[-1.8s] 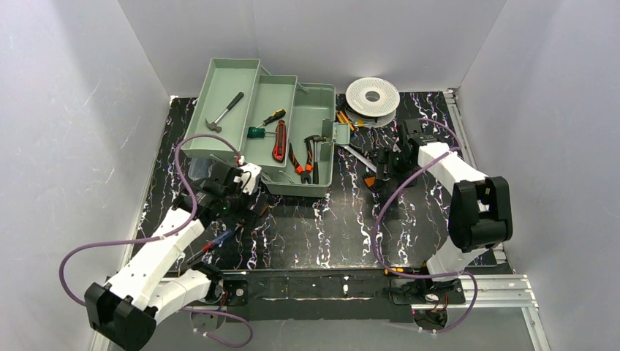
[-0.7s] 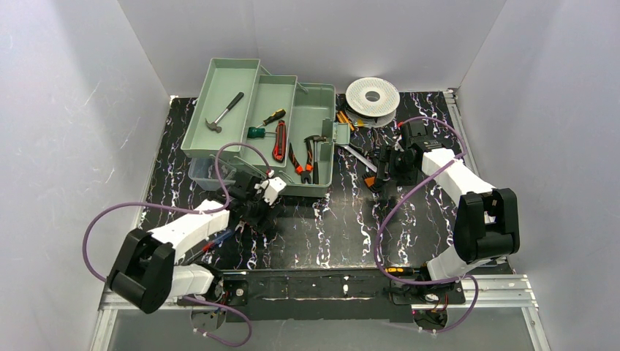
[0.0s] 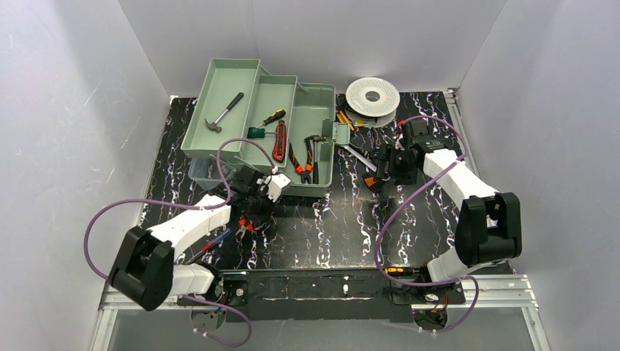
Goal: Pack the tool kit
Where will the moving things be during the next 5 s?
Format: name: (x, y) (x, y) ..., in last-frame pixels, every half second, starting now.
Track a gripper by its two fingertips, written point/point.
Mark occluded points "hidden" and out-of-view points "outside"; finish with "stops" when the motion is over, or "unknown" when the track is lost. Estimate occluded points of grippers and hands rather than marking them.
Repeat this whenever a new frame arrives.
small orange-handled pliers: (248, 227) (262, 215) (269, 153) (237, 126) (228, 128) stops
black wire-stripper pliers: (379, 143) (379, 143) (379, 143) (379, 143) (379, 143) (379, 143) (379, 143) (379, 143) (378, 141) (376, 134) (350, 136)
robot's left gripper: (267, 217)/(268, 219) (282, 205)/(283, 207) (292, 125)/(295, 127) (250, 97)/(252, 98) (234, 103)/(246, 103) (235, 106)/(263, 100) (231, 125)/(260, 121) (221, 138)/(252, 137) (229, 126)/(258, 125) (262, 108)/(282, 98) (268, 103)/(285, 91)
robot's right gripper: (375, 179)/(394, 183) (374, 177)/(393, 181) (374, 174)/(393, 178) (374, 174)/(394, 178) (376, 170)/(395, 175) (373, 153)/(393, 157) (373, 136)/(391, 140) (376, 141)/(385, 143) (388, 148)/(388, 148) (383, 122)/(383, 122) (341, 113)/(341, 113)

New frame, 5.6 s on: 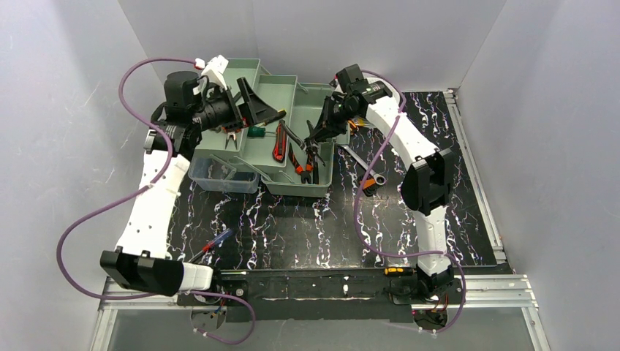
black wire-stripper pliers: (304, 142) (315, 165) (305, 175) (305, 175) (305, 174) (304, 172) (303, 159) (309, 131) (306, 138) stops
robot's left gripper: (256, 118)/(277, 112) (253, 129)/(275, 123) (252, 130)/(275, 123) (252, 125)/(275, 119) (252, 131)/(275, 125) (247, 140)/(270, 135) (241, 142)/(266, 140) (240, 140)/(265, 138) (238, 140)/(264, 138) (232, 129)/(260, 123) (207, 116)/(238, 104)
robot's right gripper: (313, 138)/(314, 138) (315, 149)/(326, 154) (328, 136)/(340, 140) (325, 148)/(337, 150) (315, 166)/(327, 169) (307, 180)/(318, 185) (304, 171)/(304, 171) (312, 141)/(312, 141) (302, 132)/(314, 139) (337, 112)/(353, 120) (361, 121)/(376, 128)

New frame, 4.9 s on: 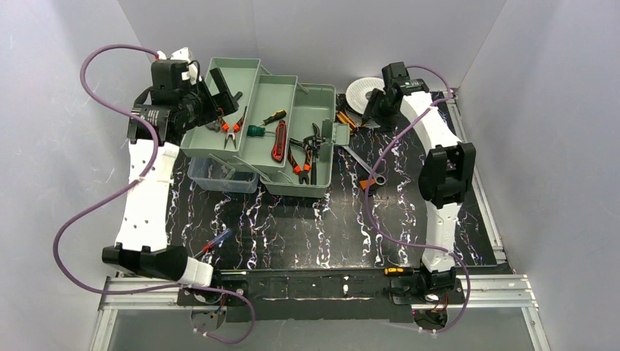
yellow-orange utility knife: (346, 120) (346, 120) (346, 120) (349, 122) (355, 125) (357, 127) (363, 135) (372, 148) (349, 117) (303, 110) (304, 107)
robot's left gripper: (206, 116)/(237, 104) (208, 125)/(239, 115) (222, 126)/(251, 117) (223, 127)/(252, 117) (221, 126)/(250, 117) (220, 127)/(249, 117) (218, 129)/(248, 119) (219, 133)/(248, 123) (230, 122)/(257, 112) (272, 108)/(287, 90) (300, 102)/(305, 95)
robot's right gripper: (363, 125)/(377, 131) (357, 117)/(372, 120) (345, 116)/(358, 121) (347, 128)/(356, 132) (370, 147)/(372, 148) (365, 130)/(384, 133) (360, 134)/(371, 136) (371, 157)/(376, 158) (338, 125)/(343, 127) (300, 116)/(304, 117) (300, 112)/(303, 113)

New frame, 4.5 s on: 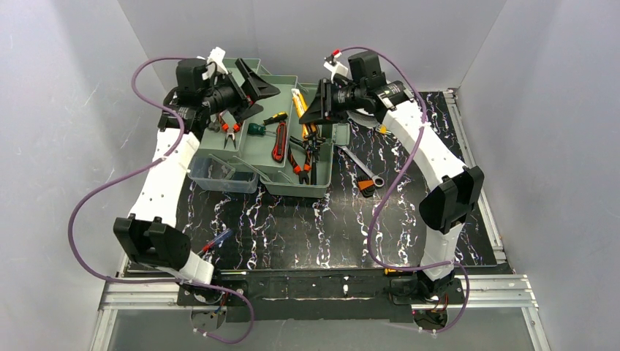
yellow-orange utility knife: (303, 111) (304, 107) (293, 98) (272, 102) (266, 106) stops
robot's left gripper: (263, 107)/(279, 90) (298, 106)/(305, 95) (294, 93)/(296, 91) (263, 86)/(271, 85) (243, 91)/(269, 82) (182, 95)/(215, 86) (149, 125)/(163, 98) (157, 131)/(160, 103) (178, 146)/(179, 122) (200, 148)/(205, 130) (202, 140)/(205, 136)
robot's right gripper: (301, 121)/(305, 122) (299, 113)/(303, 114) (308, 112)/(324, 116) (344, 125)/(365, 129) (347, 134)/(370, 140) (350, 147)/(372, 154) (346, 144)/(367, 151) (348, 144)/(366, 151) (342, 154)/(356, 161) (339, 155)/(352, 161) (334, 156)/(347, 164)

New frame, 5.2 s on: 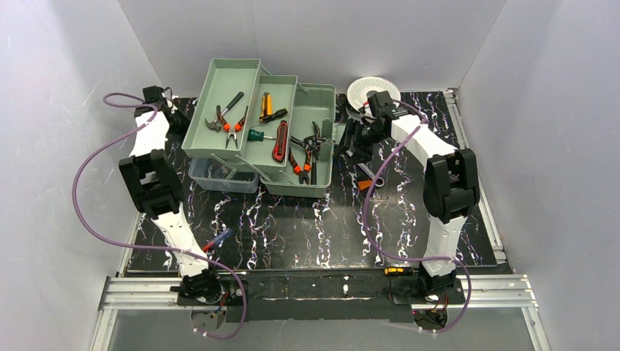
small orange-handled pliers: (233, 127) (241, 131) (258, 131) (283, 128) (302, 128) (306, 130) (310, 133) stops
green toolbox with clear lid: (263, 129) (269, 132) (275, 130) (283, 124) (291, 122) (297, 124) (303, 126) (305, 128) (302, 129) stops
robot's left gripper: (202, 139)/(204, 137) (203, 149)/(205, 148) (198, 138)/(200, 137) (220, 99)/(223, 100) (279, 97)/(294, 103) (335, 101)/(364, 105) (267, 106)/(290, 94) (270, 141)/(292, 130) (262, 143)/(286, 135) (257, 138)/(282, 130) (257, 115)/(283, 108)
robot's right gripper: (333, 156)/(346, 163) (333, 154)/(346, 161) (339, 156)/(353, 162) (342, 153)/(356, 159) (352, 149)/(371, 157) (373, 140)/(393, 152) (344, 129)/(358, 140) (325, 143)/(339, 150) (336, 144)/(350, 152) (317, 152)/(330, 158) (358, 138)/(371, 148)

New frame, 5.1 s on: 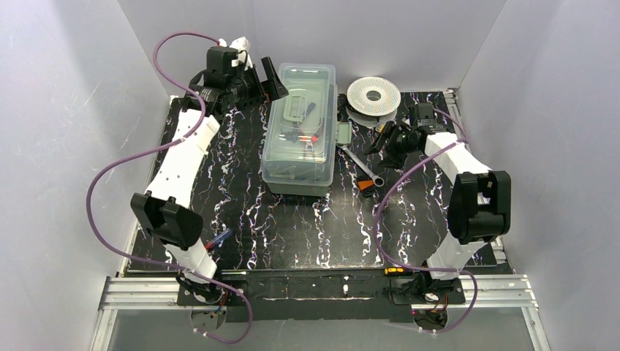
robot's left gripper: (261, 101)/(287, 92) (259, 111)/(285, 100) (268, 120)/(291, 106) (268, 126)/(290, 112) (268, 129)/(290, 114) (267, 133)/(289, 118) (266, 135)/(288, 120) (265, 134)/(287, 120) (258, 131)/(282, 118) (264, 128)/(287, 114) (263, 129)/(285, 114)
robot's right gripper: (366, 153)/(378, 164) (359, 143)/(361, 146) (344, 136)/(344, 136) (336, 127)/(336, 127) (336, 130)/(336, 130) (336, 128)/(336, 128) (329, 120)/(329, 120) (332, 117)/(332, 117) (359, 126)/(359, 126) (345, 132)/(345, 132) (327, 140)/(327, 140)

